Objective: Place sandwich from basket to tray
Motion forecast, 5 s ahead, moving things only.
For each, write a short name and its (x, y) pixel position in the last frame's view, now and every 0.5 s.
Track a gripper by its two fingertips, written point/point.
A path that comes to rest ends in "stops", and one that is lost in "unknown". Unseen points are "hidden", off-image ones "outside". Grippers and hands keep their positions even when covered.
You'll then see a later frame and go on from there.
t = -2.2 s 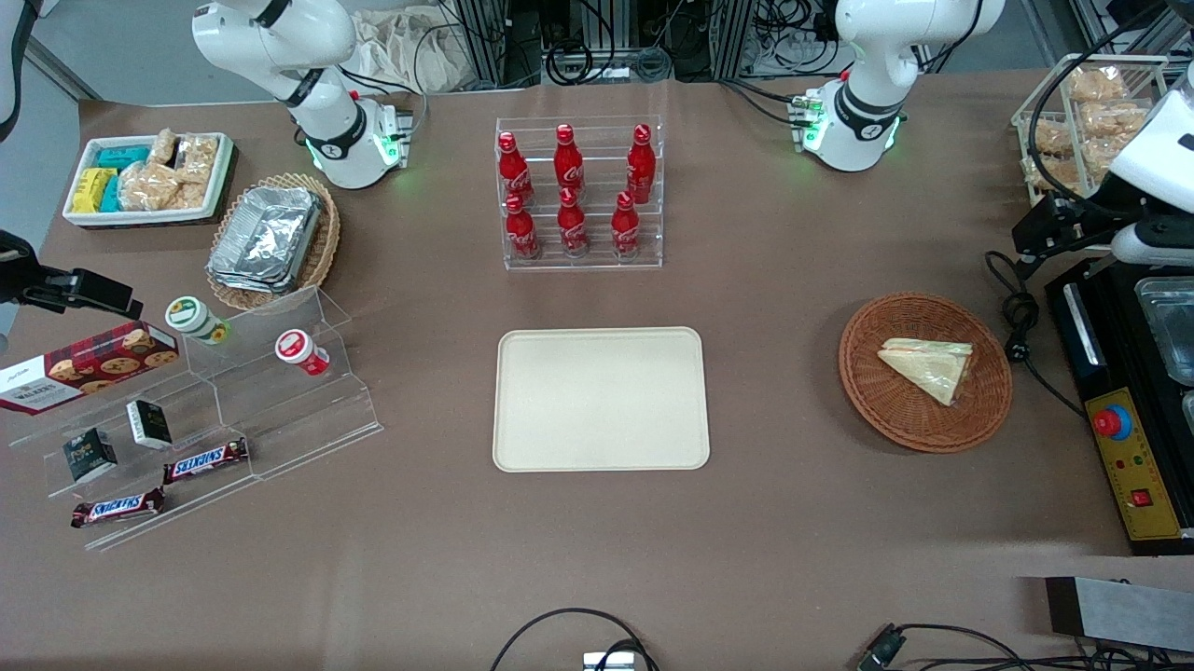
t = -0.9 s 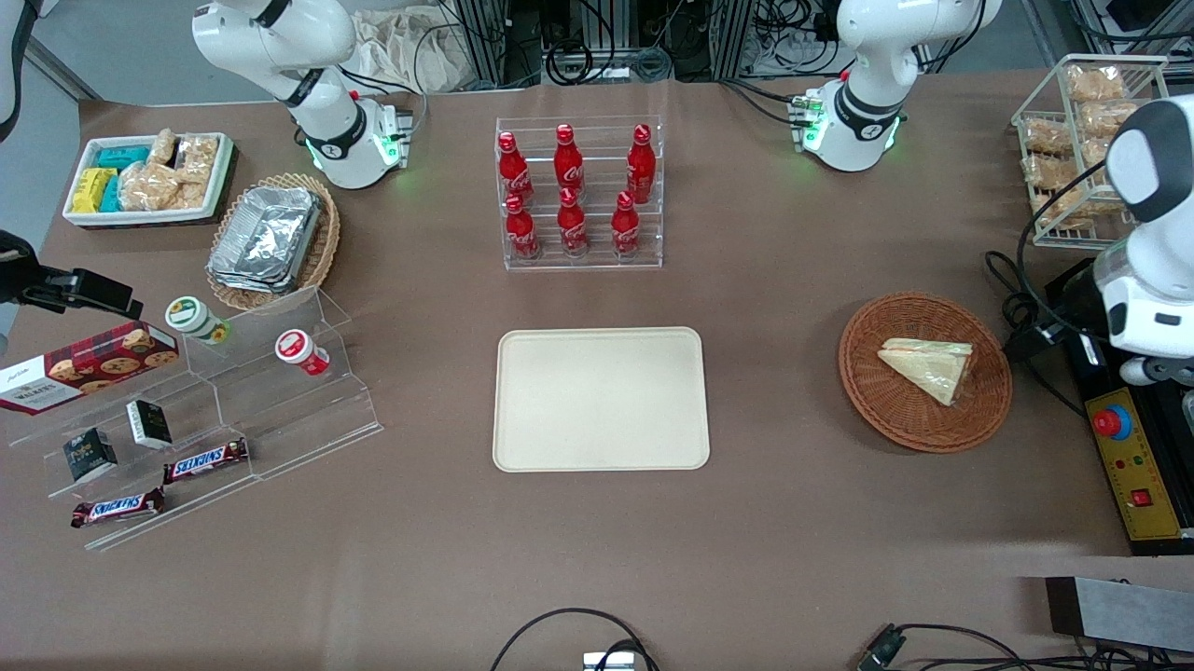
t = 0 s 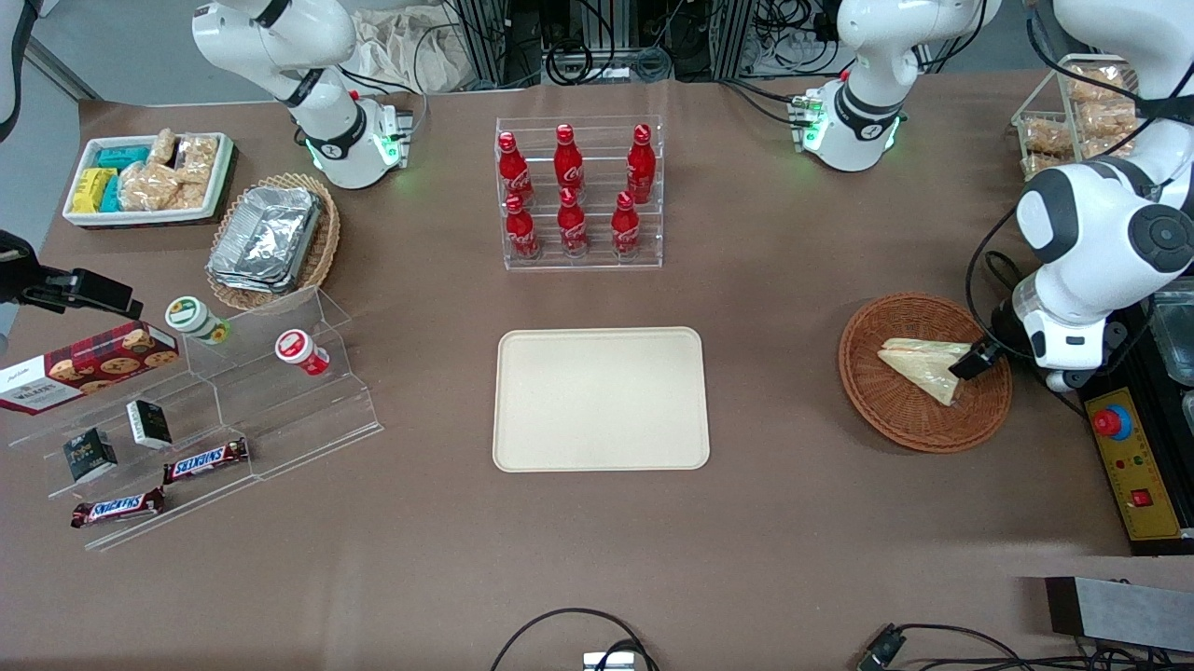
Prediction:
wrapped triangular sandwich: (929, 367) (929, 367) (929, 367) (929, 367) (929, 365) (927, 359) (914, 341) (876, 338) (822, 339) (762, 347) (714, 355)
gripper: (955, 371)/(987, 336) (944, 376)/(974, 343) (936, 377)/(965, 344) (933, 376)/(959, 346) (936, 370)/(946, 358) (939, 361)/(945, 354) (924, 340)/(932, 335) (886, 336)/(897, 334) (831, 322)/(844, 322) (760, 325)/(772, 326) (707, 340)/(719, 339)

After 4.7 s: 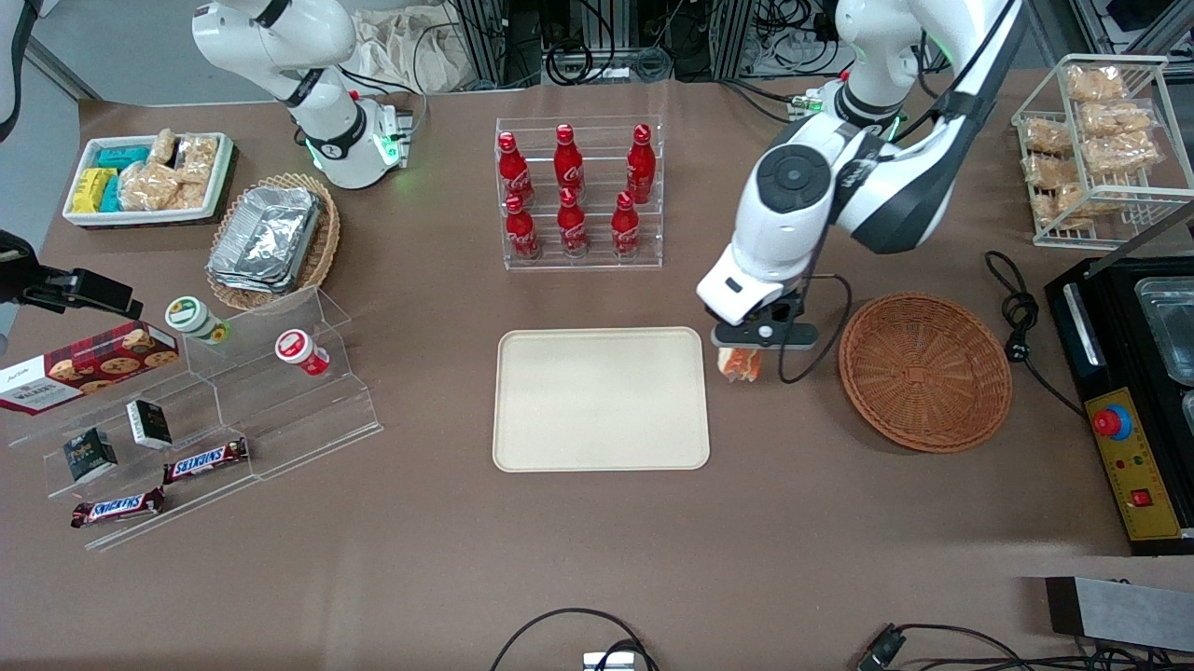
wrapped triangular sandwich: (741, 350) (700, 358) (674, 360) (658, 363) stops
gripper: (737, 330)/(748, 331) (698, 343)/(709, 343) (662, 353)/(672, 353) (652, 359)/(661, 360) (652, 364)/(661, 364) (653, 368)/(664, 368) (639, 368)/(681, 367) (636, 371)/(685, 369) (665, 386)/(721, 375) (768, 412)/(832, 390) (819, 412)/(887, 394)

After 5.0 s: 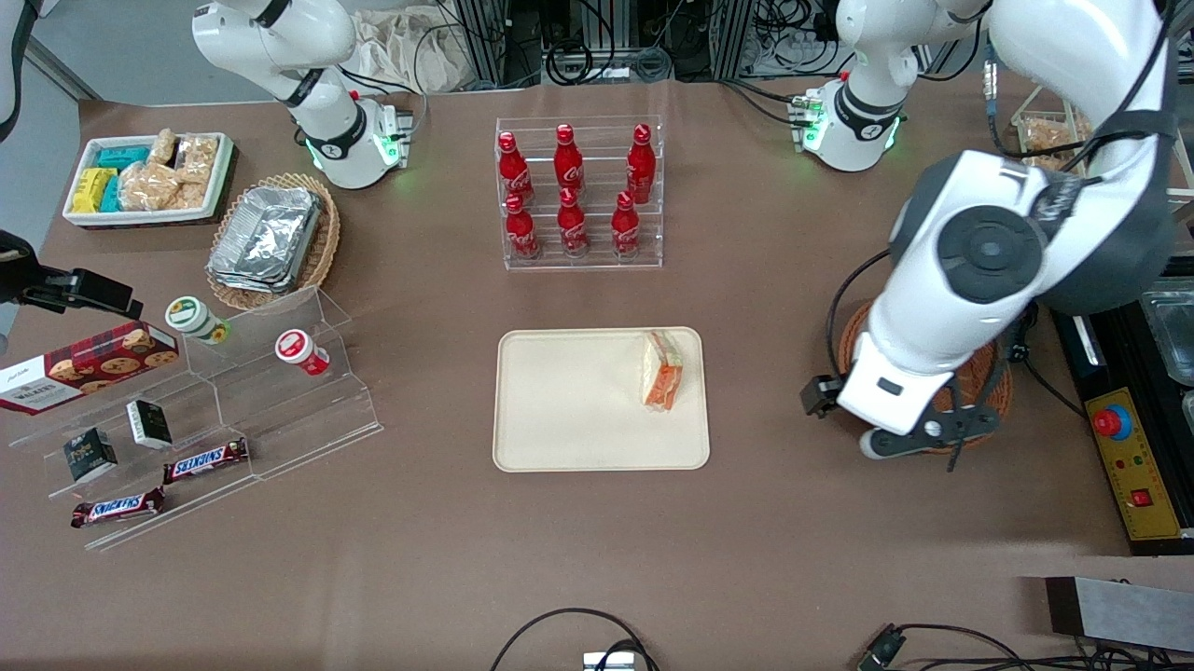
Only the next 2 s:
gripper: (823, 411)/(891, 394) (928, 384)/(1004, 381) (949, 350)/(1027, 348) (1004, 268)/(1091, 270) (1009, 231)/(1096, 234)

